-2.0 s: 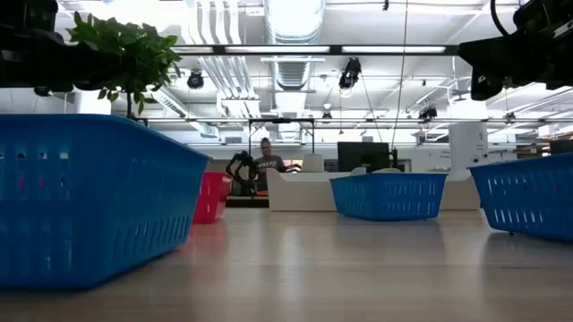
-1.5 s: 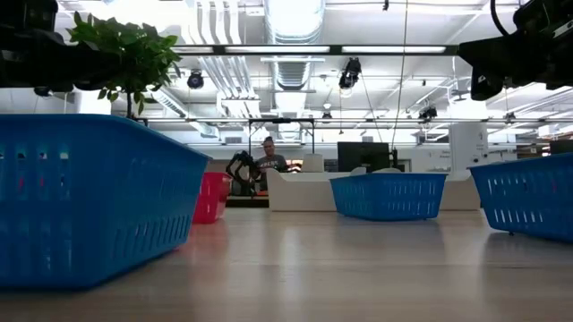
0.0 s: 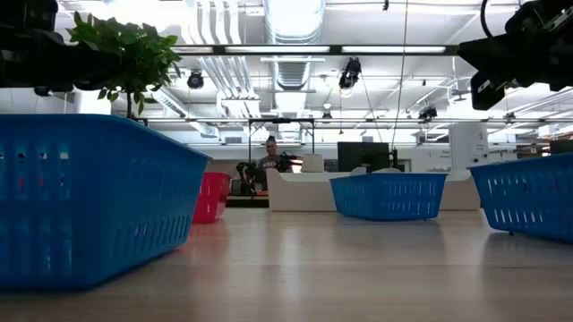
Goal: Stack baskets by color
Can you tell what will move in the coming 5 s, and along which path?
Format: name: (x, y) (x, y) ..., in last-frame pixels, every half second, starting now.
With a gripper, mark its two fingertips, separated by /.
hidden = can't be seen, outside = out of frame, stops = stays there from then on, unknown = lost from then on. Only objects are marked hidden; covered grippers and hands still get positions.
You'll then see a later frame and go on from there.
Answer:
robot's left gripper: (132, 68)/(118, 67) (133, 68)/(120, 71) (132, 40)/(120, 37) (122, 2)/outside outside outside outside outside (129, 5)/outside stops
robot's right gripper: (454, 70)/(454, 70) (453, 71)/(453, 71) (455, 45)/(455, 45) (442, 47)/(441, 47) (432, 47)/(432, 47) (449, 22)/(449, 22) outside outside outside outside outside

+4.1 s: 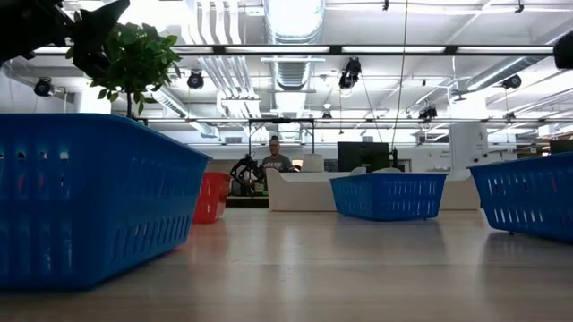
blue plastic basket: (543, 197) (543, 197) (548, 192) (535, 148) (479, 79) (405, 81) (375, 104) (381, 130) (388, 150) (387, 161) (387, 174)
robot's right gripper: outside outside outside outside outside (433, 66)/(433, 66) (390, 87)/(390, 87) (408, 115)/(408, 115) (414, 143)/(414, 143) (411, 148)/(405, 146) (405, 132)/(399, 132)

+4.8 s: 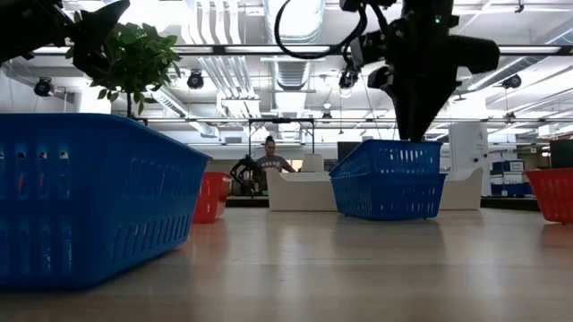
blue plastic basket: (387, 168) (387, 182) (387, 191) stops
robot's left gripper: (129, 6)/outside (129, 6)/outside (129, 6)/outside (133, 13)/outside (163, 33)/(155, 7) (215, 45)/(216, 18) (172, 95)/(165, 83) (163, 152)/(152, 155) (180, 165)/(172, 168) (186, 190)/(180, 195) (186, 192)/(185, 193)
robot's right gripper: (411, 140)/(403, 139) (402, 145)/(402, 145) (400, 117)/(400, 117) (375, 61)/(375, 61) (405, 61)/(404, 61) (429, 51)/(428, 51) (438, 47)/(438, 47) (440, 50)/(439, 50) (441, 53)/(440, 53) stops

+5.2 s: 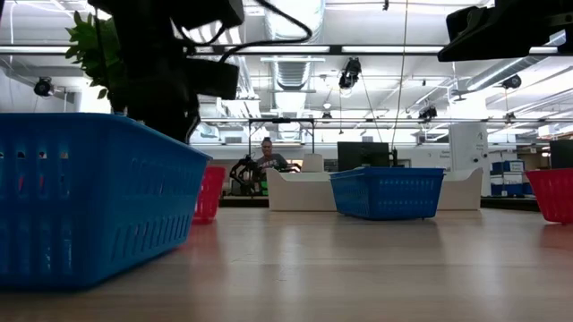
red plastic basket: (172, 193) (126, 144) (80, 96) (41, 82) (14, 122) hidden hidden hidden hidden hidden hidden
robot's left gripper: (189, 186)/(189, 186) (194, 104)/(194, 104) (120, 67)/(120, 67) (72, 85)/(72, 85) (23, 114)/(23, 114) (6, 132)/(6, 132) outside outside outside (8, 126)/(17, 128) (7, 141)/(8, 141)

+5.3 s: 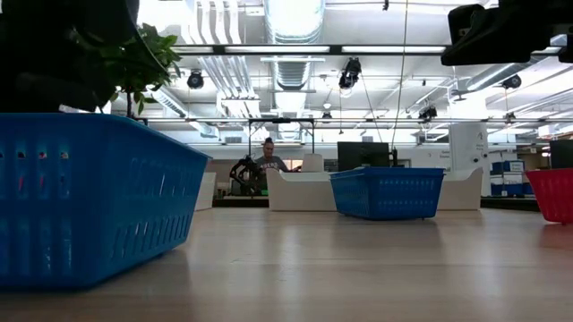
blue plastic basket: (88, 199) (88, 199) (88, 199) (88, 199) (89, 199) (94, 198) (100, 198) stops
robot's left gripper: outside (27, 156)/(27, 156) (225, 20)/(225, 20) outside outside outside (39, 136)/(39, 136) outside (184, 31)/(184, 31) stops
robot's right gripper: (444, 60)/(444, 60) (445, 60)/(444, 60) (454, 49)/(454, 50) (453, 4)/(453, 4) (432, 18)/(424, 26) (449, 56)/(435, 66) (377, 27)/(368, 42) (251, 5)/(257, 28) (160, 73)/(186, 90) (123, 141)/(155, 151) (139, 163)/(160, 167)

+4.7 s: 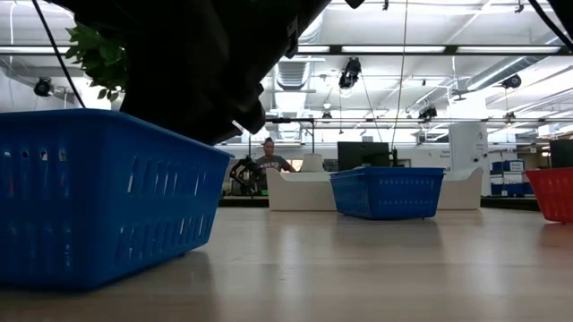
blue plastic basket: (101, 198) (101, 198) (205, 155) (308, 112) (347, 105) (365, 112) (382, 139) (381, 139) (384, 146) (387, 154) (389, 161)
robot's left gripper: (185, 32)/(185, 32) (187, 29)/(187, 29) (190, 20)/(190, 20) stops
robot's right gripper: (126, 149)/(158, 157) (145, 170)/(156, 172) (200, 139)/(201, 139) (314, 84)/(314, 84) (367, 89)/(367, 89) (387, 104)/(387, 104) (404, 129)/(405, 129) (402, 129)/(403, 129) (398, 138)/(407, 141) (388, 120)/(397, 124) (399, 132)/(399, 132)

